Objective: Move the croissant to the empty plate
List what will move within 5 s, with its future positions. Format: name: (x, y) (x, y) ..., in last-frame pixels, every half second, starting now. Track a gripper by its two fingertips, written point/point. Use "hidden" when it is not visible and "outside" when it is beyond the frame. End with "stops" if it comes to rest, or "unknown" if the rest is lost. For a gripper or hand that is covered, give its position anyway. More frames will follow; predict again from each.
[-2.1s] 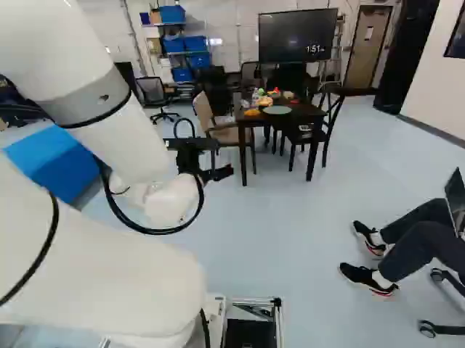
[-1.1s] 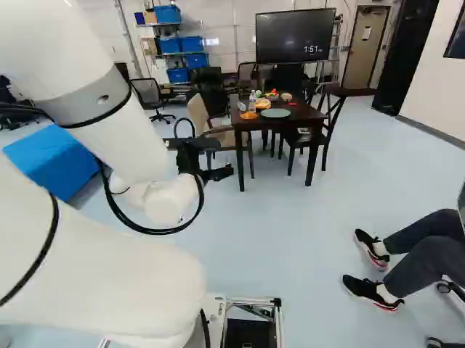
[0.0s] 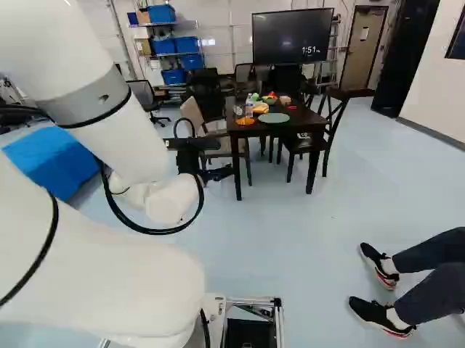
golden croissant: (245, 121) (243, 124) (241, 127) (239, 130) (237, 134) (234, 137) (232, 141) (229, 146) (227, 151) (223, 156) (221, 160)

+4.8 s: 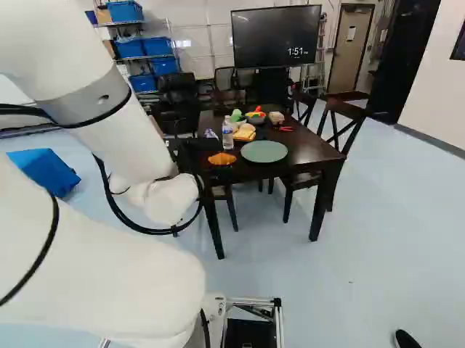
black gripper with orange fingertips: (189, 173)/(230, 167) (189, 173)/(230, 167) (190, 164)/(231, 159) (192, 158)/(231, 153) (193, 152)/(230, 149) (194, 151)/(230, 150) (195, 151)/(229, 151) (197, 151)/(228, 151) (199, 150)/(229, 149) (200, 148)/(230, 146) (202, 146)/(233, 143)

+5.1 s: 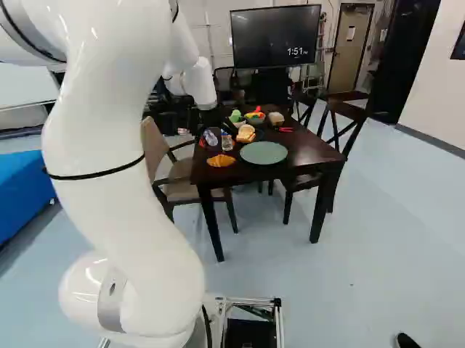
black gripper with orange fingertips: (202, 145)/(233, 143) (203, 147)/(233, 141) (204, 149)/(233, 140) (205, 151)/(233, 138) (207, 153)/(231, 136) (209, 154)/(228, 134) (212, 155)/(225, 133) (212, 156)/(225, 135) (212, 162)/(225, 141) (213, 165)/(225, 144) (214, 166)/(224, 148)

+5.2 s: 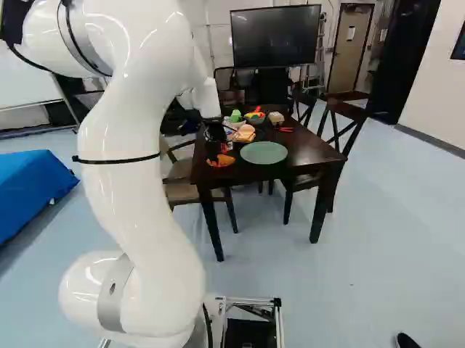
golden croissant: (221, 161) (221, 161) (221, 161) (220, 160) (224, 155) (230, 150) (235, 144) (248, 143) (258, 143) (266, 142) (265, 145)
black gripper with orange fingertips: (215, 165)/(224, 150) (217, 164)/(223, 154) (217, 163)/(222, 155) (217, 163)/(222, 155) (221, 158)/(226, 150) (226, 152)/(232, 144) (231, 146)/(238, 138) (243, 146)/(250, 138) (253, 145)/(260, 137) (261, 144)/(268, 136) (260, 147)/(267, 139)

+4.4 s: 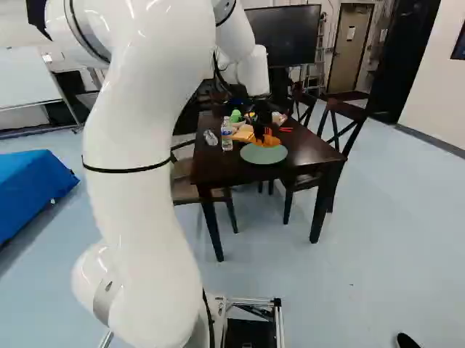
golden croissant: (266, 141) (265, 144) (264, 147) (263, 149) (262, 154) stops
black gripper with orange fingertips: (261, 144)/(268, 136) (260, 146)/(267, 138) (259, 149)/(266, 141) (258, 152)/(265, 144) (254, 153)/(268, 138) (254, 149)/(269, 130) (252, 143)/(267, 122) (247, 144)/(262, 121) (241, 147)/(256, 123) (231, 149)/(246, 124) (218, 150)/(234, 125)

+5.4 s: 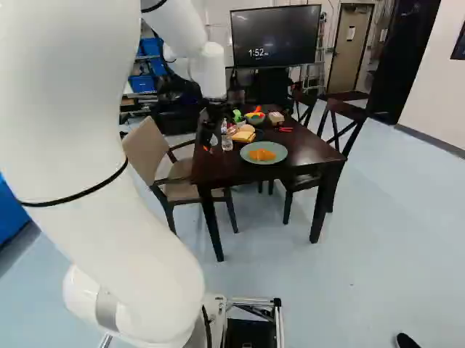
black gripper with orange fingertips: (207, 151)/(225, 125) (199, 155)/(220, 130) (196, 159)/(218, 133) (199, 162)/(221, 137) (203, 165)/(225, 141) (205, 167)/(230, 146) (205, 169)/(234, 152) (198, 167)/(229, 155) (193, 167)/(228, 161) (190, 170)/(230, 165) (189, 173)/(230, 167)

